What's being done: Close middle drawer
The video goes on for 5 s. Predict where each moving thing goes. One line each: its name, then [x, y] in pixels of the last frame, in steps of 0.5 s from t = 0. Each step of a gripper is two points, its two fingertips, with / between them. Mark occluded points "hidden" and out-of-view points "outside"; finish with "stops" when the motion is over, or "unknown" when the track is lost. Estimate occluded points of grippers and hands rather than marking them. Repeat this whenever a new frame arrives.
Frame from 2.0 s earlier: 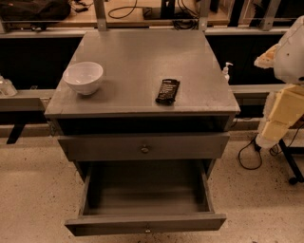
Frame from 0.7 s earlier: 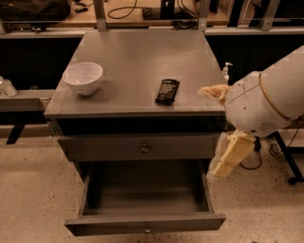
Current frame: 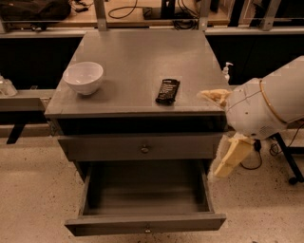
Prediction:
robot gripper: [198, 94]/[212, 179] [212, 120]/[222, 195] [212, 131]/[217, 203] [202, 143]/[207, 213] [195, 165]/[201, 231] [189, 187]/[197, 241] [188, 209]/[199, 241] [192, 237]/[201, 241] [192, 241]/[197, 241] [187, 241]/[189, 241] [177, 237]/[177, 240]

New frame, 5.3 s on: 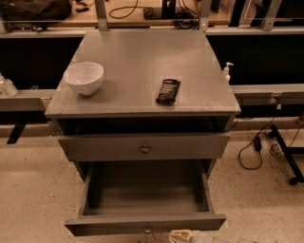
gray wooden drawer with knob: [146, 197] [146, 195] [145, 192] [145, 186] [145, 184] [145, 183] [145, 180] [145, 177] [145, 174] [145, 173] [145, 171]
robot gripper: [170, 233]/[170, 238] [167, 226]/[166, 229] [163, 218]/[163, 221] [163, 210]/[163, 213] [162, 206]/[162, 210] [161, 204]/[160, 207] [162, 201]/[161, 204] [162, 196]/[162, 199] [163, 193]/[163, 196] [164, 191]/[164, 193] [164, 188]/[164, 191]

